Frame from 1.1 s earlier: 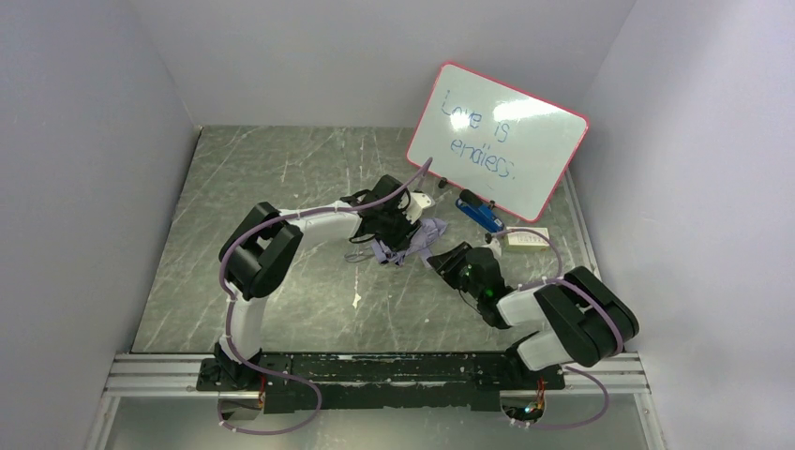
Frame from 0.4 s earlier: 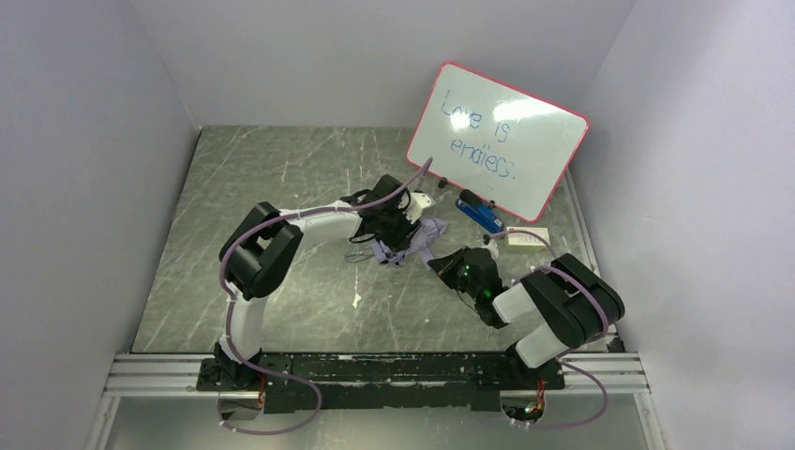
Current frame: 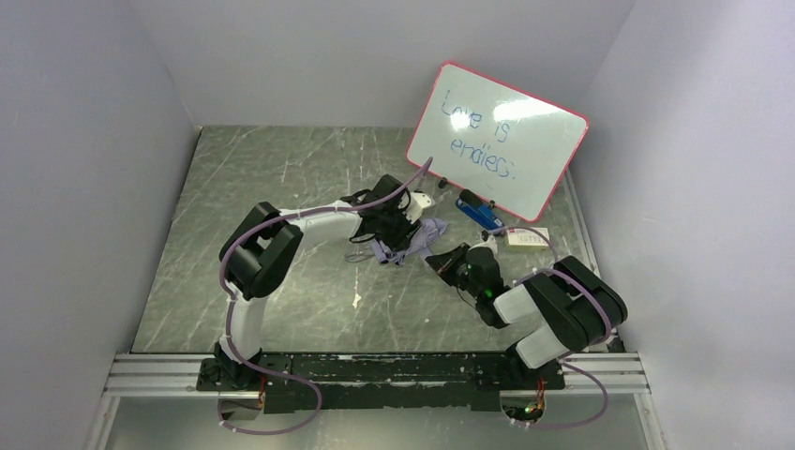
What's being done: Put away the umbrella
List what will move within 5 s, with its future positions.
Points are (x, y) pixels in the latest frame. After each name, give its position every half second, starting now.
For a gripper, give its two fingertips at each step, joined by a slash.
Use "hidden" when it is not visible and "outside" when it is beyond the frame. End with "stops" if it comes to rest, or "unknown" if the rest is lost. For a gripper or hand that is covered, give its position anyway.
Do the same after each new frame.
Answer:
robot's left gripper: (397, 239)/(404, 248) (398, 239)/(404, 248) (398, 239)/(405, 248) (397, 237)/(404, 246) (397, 233)/(404, 242) (396, 230)/(403, 239) (396, 230)/(403, 239) (396, 229)/(403, 239) (397, 228)/(404, 238) (385, 226)/(398, 248) (368, 188)/(385, 213)
robot's right gripper: (428, 258)/(428, 258) (424, 257)/(424, 257) (415, 245)/(415, 245) (414, 237)/(414, 237) (413, 230)/(413, 230) (412, 224)/(413, 226) (414, 213)/(415, 217) (423, 210)/(426, 217) (449, 217)/(455, 224) (460, 232)/(472, 241) (462, 219)/(491, 237)

